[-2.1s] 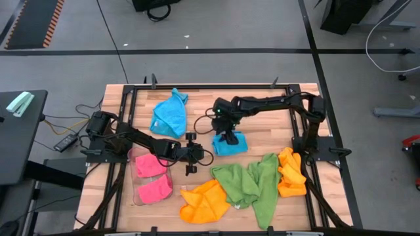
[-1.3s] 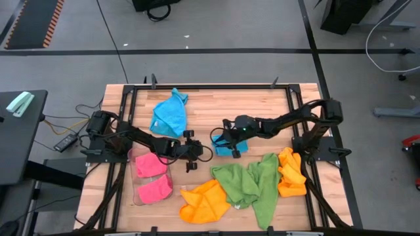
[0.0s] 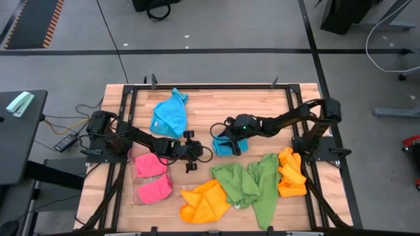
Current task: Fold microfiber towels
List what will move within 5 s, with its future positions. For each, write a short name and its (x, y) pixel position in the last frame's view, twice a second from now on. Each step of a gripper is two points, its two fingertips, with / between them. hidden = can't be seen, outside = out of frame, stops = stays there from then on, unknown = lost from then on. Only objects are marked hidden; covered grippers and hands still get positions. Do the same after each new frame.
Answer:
robot's left gripper: (201, 146)/(202, 149) (201, 147)/(201, 150) (201, 147)/(201, 150) (209, 147)/(208, 150) (216, 137)/(215, 144) (222, 142)/(218, 148) (222, 142)/(216, 148) (221, 144)/(217, 147) (216, 146)/(216, 147) stops
robot's right gripper: (219, 145)/(218, 137) (225, 146)/(224, 138) (233, 144)/(233, 136) (231, 140)/(231, 133) (233, 144)/(233, 136) (234, 142)/(235, 134) (235, 144)/(236, 136) (235, 144)/(236, 137) (235, 148)/(235, 140) (231, 154)/(231, 145) (225, 149)/(225, 138)

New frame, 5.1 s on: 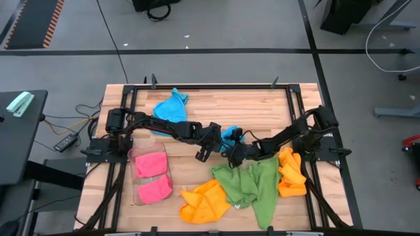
folded blue towel: (230, 138) (232, 137) (232, 137) (233, 139) (236, 142) (245, 132) (251, 123) (246, 122) (239, 126) (233, 129) (230, 131)
robot's left gripper: (218, 145)/(217, 146) (218, 146)/(218, 148) (218, 140)/(216, 149) (224, 128)/(224, 138) (227, 127)/(226, 139) (227, 123)/(226, 138) (231, 116)/(231, 133) (236, 112)/(238, 133) (238, 111)/(239, 130) (238, 116)/(238, 130) (237, 121)/(237, 128)
robot's right gripper: (225, 148)/(225, 137) (224, 142)/(224, 136) (228, 138)/(228, 137) (235, 139)/(235, 137) (235, 142)/(235, 140) (243, 128)/(243, 126) (245, 121)/(244, 120) (241, 122)/(240, 120) (234, 126)/(234, 124) (228, 130)/(228, 128) (225, 131)/(225, 129)

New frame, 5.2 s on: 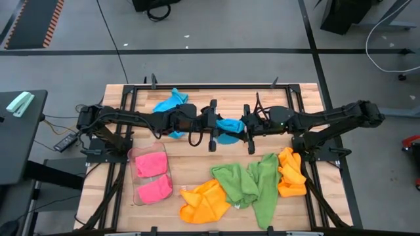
folded blue towel: (229, 131) (216, 143) (180, 155) (158, 165) (152, 165) (149, 166) stops
robot's left gripper: (236, 125)/(236, 128) (225, 141)/(225, 142) (191, 157)/(191, 158) (169, 170)/(169, 171) (160, 171)/(160, 172) (159, 169)/(160, 170) (161, 168)/(162, 170) (157, 167)/(157, 168) (162, 163)/(163, 164) (160, 161)/(161, 165) (160, 150)/(162, 158)
robot's right gripper: (226, 134)/(225, 128) (236, 154)/(233, 143) (236, 147)/(234, 136) stops

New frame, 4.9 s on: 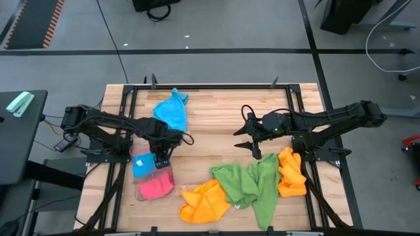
robot's left gripper: (160, 153)/(163, 161) (162, 145)/(163, 152) (153, 163)/(154, 168) (144, 156)/(144, 158) (140, 152)/(140, 153) (146, 166)/(146, 166) (141, 159)/(141, 159) (155, 154)/(155, 156) (159, 153)/(161, 160) (165, 145)/(166, 152) (175, 135)/(175, 141)

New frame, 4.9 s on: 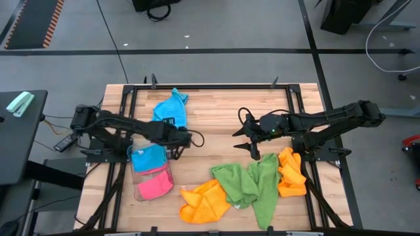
loose blue towel: (170, 117) (170, 116) (178, 122) (200, 131) (214, 136) (215, 135) (217, 135) (217, 135) (217, 135) (219, 137) (223, 140)
robot's left gripper: (175, 135)/(176, 141) (176, 127)/(175, 135) (193, 130)/(193, 130) (230, 126)/(230, 127) (226, 125)/(225, 133) (206, 138)/(205, 145) (204, 144)/(203, 149) (209, 140)/(209, 140) (226, 131)/(225, 131) (229, 129)/(229, 130) (218, 133)/(216, 140)
robot's right gripper: (234, 146)/(233, 136) (234, 147)/(233, 136) (234, 143)/(233, 133) (236, 144)/(236, 134) (236, 140)/(237, 130) (236, 140)/(236, 130) (236, 140)/(236, 130) (236, 140)/(236, 130) (231, 136)/(233, 126) (229, 132)/(230, 126) (238, 135)/(238, 134)

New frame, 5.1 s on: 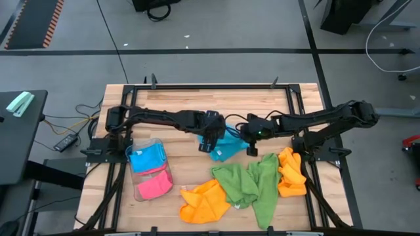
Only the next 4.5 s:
robot's left gripper: (217, 131)/(216, 139) (226, 126)/(224, 134) (213, 118)/(212, 124) (205, 125)/(203, 130) (202, 122)/(199, 127) (201, 124)/(197, 127) stops

